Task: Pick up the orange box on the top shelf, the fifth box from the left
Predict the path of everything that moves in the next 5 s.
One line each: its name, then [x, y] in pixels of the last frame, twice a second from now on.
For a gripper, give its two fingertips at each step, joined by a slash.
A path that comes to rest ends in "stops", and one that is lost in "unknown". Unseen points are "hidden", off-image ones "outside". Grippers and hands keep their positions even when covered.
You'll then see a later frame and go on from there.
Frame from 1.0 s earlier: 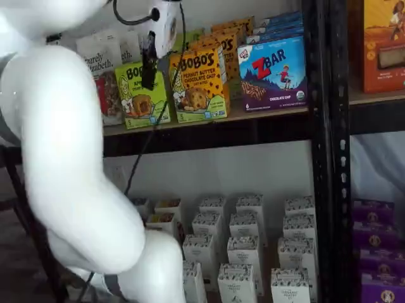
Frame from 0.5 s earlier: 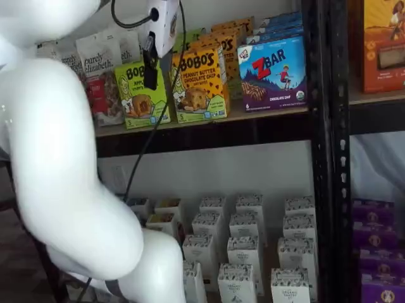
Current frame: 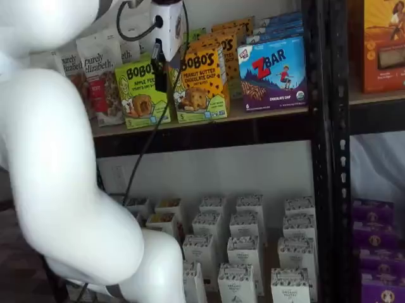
gripper: [163, 89]/[176, 68] [170, 76]/[181, 52] [174, 62]/[185, 41] [174, 57]/[184, 41] [177, 59]/[187, 41] [179, 61]/[189, 42] [180, 61]/[190, 44] [183, 64]/[193, 46] [185, 71]/[194, 53] [186, 75]/[195, 59] [186, 76]/[194, 61]

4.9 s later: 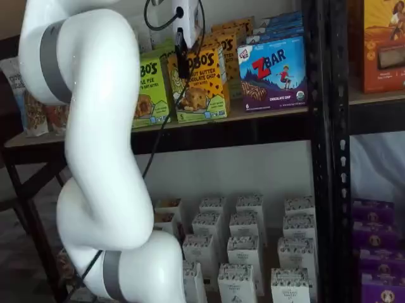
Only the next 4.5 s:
orange Bobo's peanut butter box: [199, 84] [199, 84] [199, 84] [199, 84] [198, 84] [198, 84] [198, 84] [196, 84] [191, 84] [185, 93]
gripper: [186, 76]/[194, 60] [186, 76]/[193, 62] [186, 75]/[193, 62] [186, 75]/[193, 63] [186, 75]/[192, 65] [186, 75]/[192, 65] [187, 74]/[191, 66] [187, 74]/[191, 66] [180, 71]/[184, 63] [171, 81]/[177, 73]

